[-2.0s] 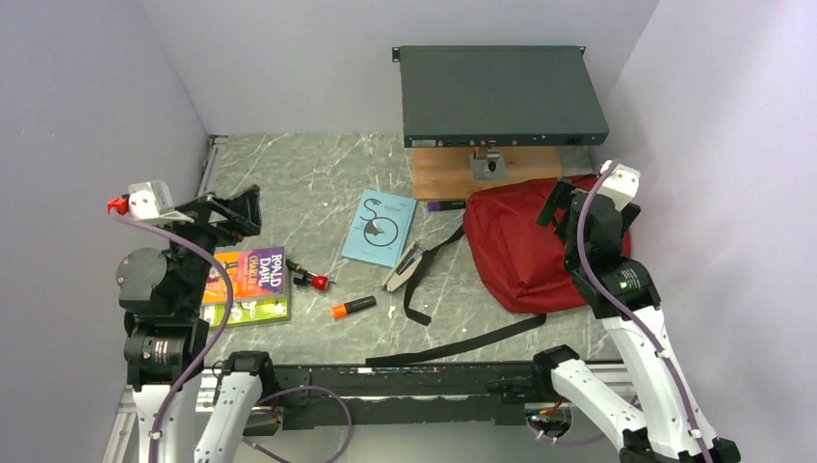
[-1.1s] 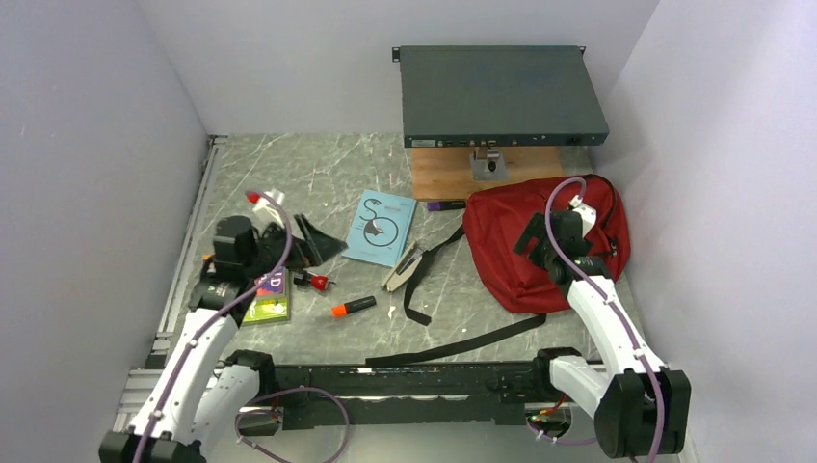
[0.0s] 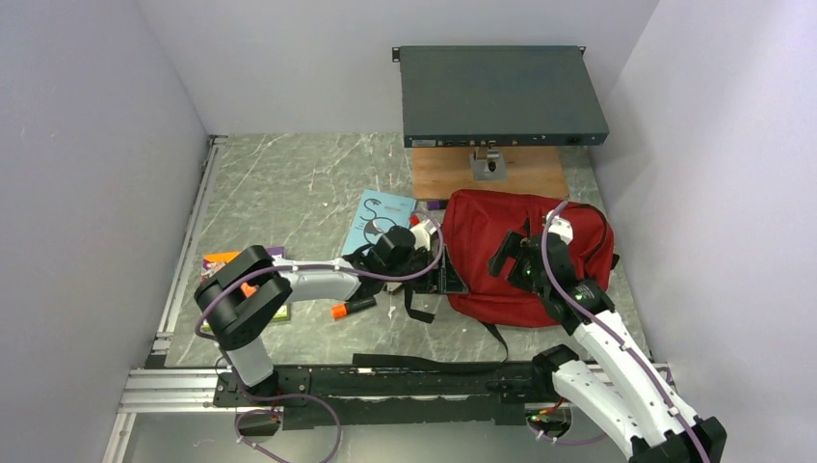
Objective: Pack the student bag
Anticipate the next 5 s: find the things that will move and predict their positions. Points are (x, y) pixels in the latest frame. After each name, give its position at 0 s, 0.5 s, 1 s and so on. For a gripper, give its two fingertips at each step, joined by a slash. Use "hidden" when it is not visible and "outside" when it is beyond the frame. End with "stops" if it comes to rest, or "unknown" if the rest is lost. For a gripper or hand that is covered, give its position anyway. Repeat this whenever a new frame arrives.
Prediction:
robot's left gripper: (449, 290)/(466, 289) (445, 294)/(464, 293) (453, 297)/(456, 297) (456, 298)/(456, 298) (461, 298)/(461, 298) (461, 297)/(462, 297) (460, 298)/(460, 298) (453, 299)/(458, 299) (450, 246)/(475, 256) (459, 224)/(491, 229) (476, 224)/(482, 225)
robot's right gripper: (491, 261)/(525, 274) (519, 263)/(541, 274) (530, 255)/(543, 262) (524, 226)/(534, 234) (524, 216)/(529, 226) (523, 224)/(528, 234) (524, 223)/(526, 227) (526, 230)/(526, 230) (529, 230)/(530, 230) (535, 228)/(535, 228) (532, 235)/(532, 235)

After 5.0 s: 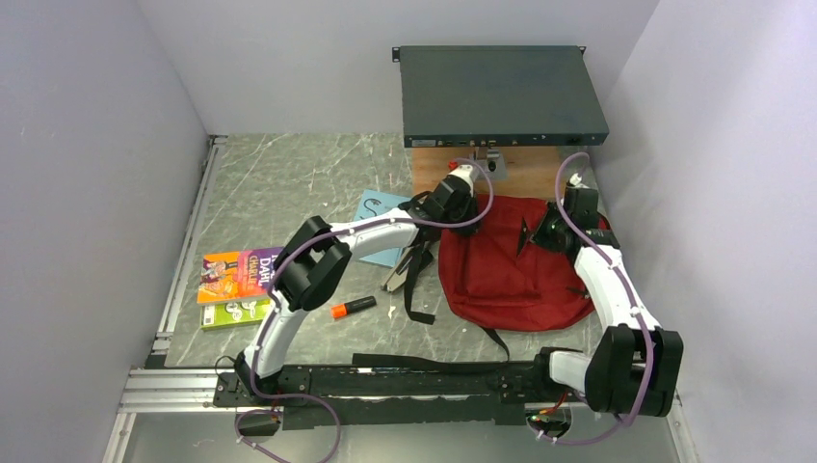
red backpack: (523, 263) (527, 267) (525, 272) (520, 276) (514, 281) stops
robot's left gripper: (477, 224)/(479, 224) (484, 228)/(484, 228) (489, 225)/(489, 225) (493, 224)/(493, 224) (496, 224)/(496, 224) (487, 227)/(499, 230) (495, 233)/(504, 241) (504, 263)/(509, 267) (506, 262)/(515, 268) (508, 268)/(511, 270) (507, 272)/(507, 272)
robot's right gripper: (532, 237)/(532, 237) (522, 260)/(522, 260) (517, 256)/(517, 256) (511, 276)/(511, 276) (521, 249)/(536, 260) (531, 250)/(538, 255) (534, 250)/(534, 250) (534, 249)/(534, 249) (532, 249)/(532, 249) (531, 248)/(531, 249) (525, 251)/(530, 253)

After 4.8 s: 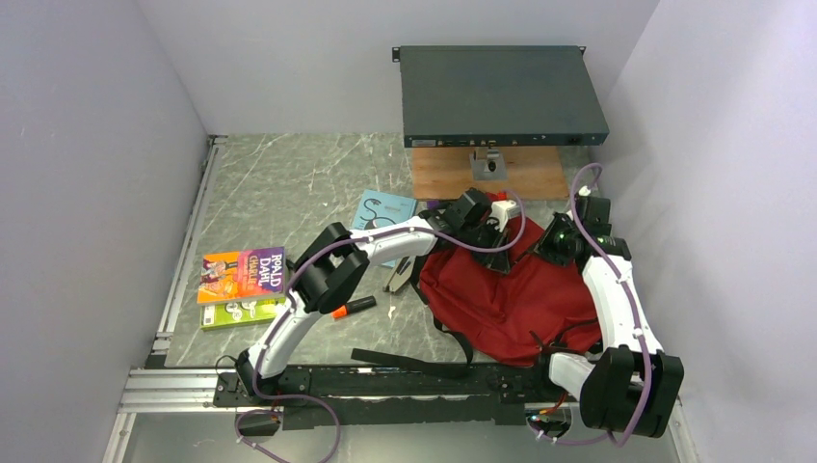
red backpack: (513, 283) (513, 283) (513, 283) (519, 279) (527, 274) stops
robot's left gripper: (508, 272)/(508, 272) (509, 270)/(509, 270) (498, 275)/(498, 275) (477, 306)/(477, 306) (496, 285)/(496, 285) (491, 289)/(491, 289) (491, 288)/(491, 288) (467, 274)/(480, 278) (449, 252)/(467, 264) (377, 224)/(405, 244) (329, 202)/(367, 216)
robot's right gripper: (530, 250)/(530, 250) (522, 256)/(528, 259) (527, 257)/(527, 258) (540, 249)/(541, 249) (555, 247)/(559, 250) (516, 252)/(544, 265) (528, 264)/(531, 265) (524, 294)/(525, 294) (521, 284)/(531, 291) (452, 238)/(481, 234) (435, 207)/(454, 209)

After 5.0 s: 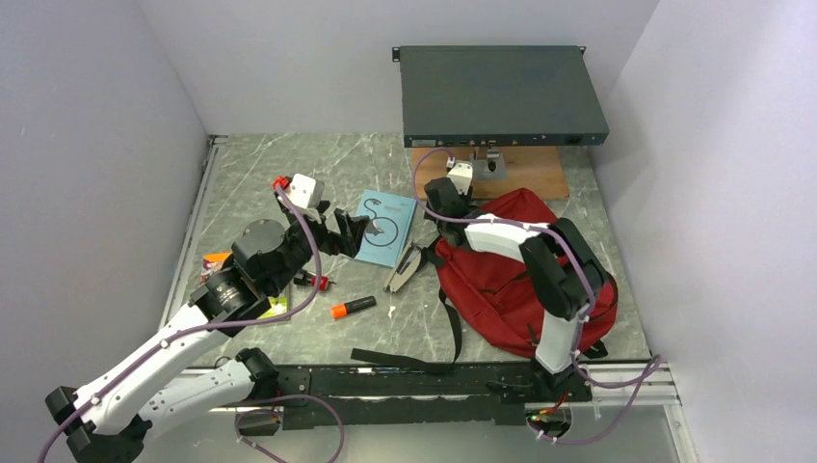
purple and black highlighter: hidden (442, 205) hidden hidden (439, 203) (439, 201) (439, 201) (436, 202) (434, 204) (433, 205) (405, 213)
robot's left gripper: (329, 202)/(367, 216) (330, 201)/(368, 215) (331, 203)/(369, 216) (329, 233)/(365, 240) (339, 255)/(372, 260) (345, 261)/(378, 266) (346, 262)/(379, 266) (343, 259)/(376, 264) (340, 260)/(372, 265) (337, 261)/(369, 265) (345, 267)/(374, 269)
robot's right gripper: (435, 205)/(453, 208) (446, 197)/(462, 203) (429, 205)/(443, 210) (412, 223)/(426, 226) (432, 196)/(447, 202) (433, 198)/(448, 204) (441, 190)/(455, 207) (442, 191)/(446, 205) (445, 200)/(446, 204) (441, 200)/(443, 204) (407, 200)/(409, 201)

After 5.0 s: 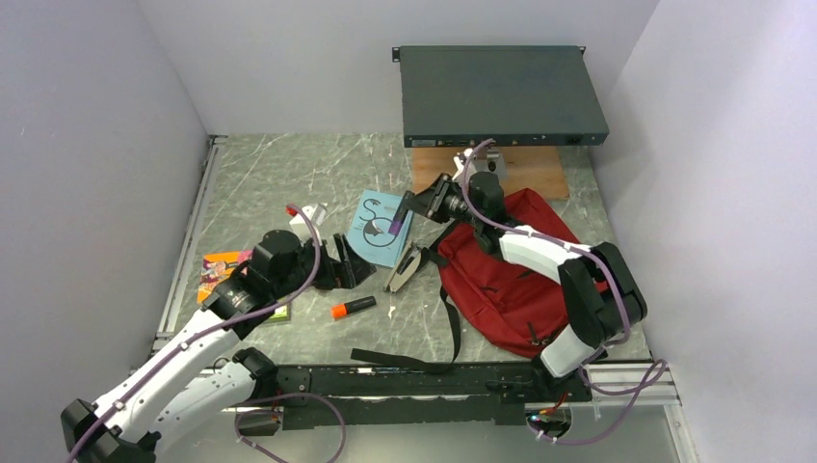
purple and black highlighter: (401, 214) (390, 243) (381, 249) (379, 257) (382, 278) (387, 297) (399, 301) (419, 293) hidden hidden hidden
robot's left gripper: (346, 266)/(373, 267) (373, 267)/(383, 264) (383, 260)/(385, 260) (383, 267)/(383, 267) (382, 287)/(383, 289) (386, 306)/(387, 308) (391, 317)/(392, 320) (384, 275)/(399, 294) (439, 271)/(459, 288) (491, 262)/(509, 275) (493, 268)/(507, 280)
robot's right gripper: (403, 203)/(405, 204) (389, 235)/(390, 235) (380, 236)/(381, 236) (380, 248)/(382, 246) (395, 270)/(399, 262) (398, 280)/(399, 275) (402, 293)/(402, 291) (438, 270)/(440, 269) (538, 261)/(542, 263) (548, 277)/(551, 279) (559, 267)/(562, 269)

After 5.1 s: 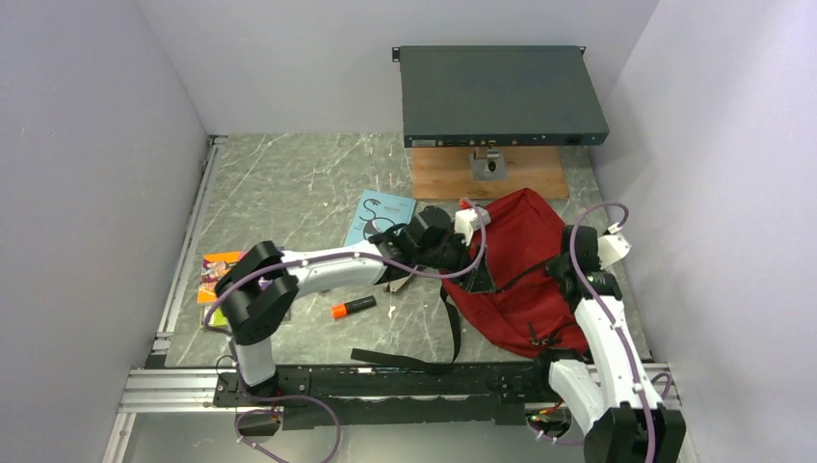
beige and black stapler: (405, 267) (405, 267) (405, 267) (405, 267) (405, 267) (405, 267) (406, 268) (406, 271) (406, 275) (423, 247) (432, 226)
robot's left gripper: (480, 276)/(495, 288) (454, 277)/(467, 293) (446, 268)/(458, 283) (437, 270)/(452, 283) (360, 255)/(389, 259) (368, 273)/(388, 274) (397, 248)/(409, 250) (406, 256)/(410, 257) (405, 260)/(405, 260) (415, 234)/(415, 234) (426, 213)/(426, 213)
robot's right gripper: (560, 267)/(562, 269) (540, 256)/(542, 259) (526, 259)/(529, 264) (523, 260)/(539, 277) (487, 244)/(513, 251) (432, 273)/(454, 277) (430, 280)/(451, 283) (431, 284)/(452, 285) (436, 290)/(458, 287) (431, 280)/(451, 276) (429, 263)/(446, 263)

